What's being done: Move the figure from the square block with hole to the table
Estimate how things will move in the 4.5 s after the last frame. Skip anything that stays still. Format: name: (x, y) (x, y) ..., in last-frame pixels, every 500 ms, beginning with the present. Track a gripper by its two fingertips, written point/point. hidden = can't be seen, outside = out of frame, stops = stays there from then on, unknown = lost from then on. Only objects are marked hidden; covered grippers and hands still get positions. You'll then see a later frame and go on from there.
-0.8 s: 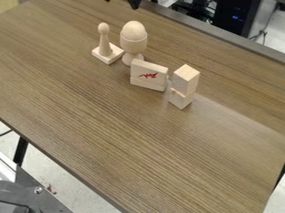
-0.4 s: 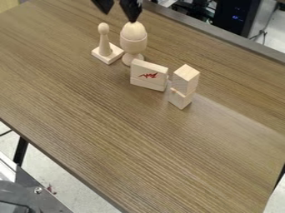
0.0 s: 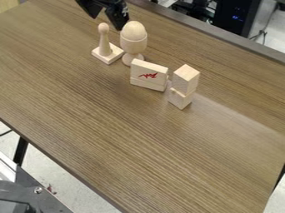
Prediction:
wooden pawn figure: (104, 41) (104, 41) (104, 41) (104, 41) (103, 40) (102, 39) (100, 33) (82, 22) (72, 32) (67, 44)
black robot gripper: (94, 18)/(119, 30) (91, 18)/(114, 31) (89, 17)/(109, 32) (86, 17)/(104, 32) (90, 27)/(101, 38) (94, 36)/(100, 43) (92, 31)/(98, 37) (73, 20)/(79, 26) (63, 30)/(69, 36) (59, 42)/(65, 48)

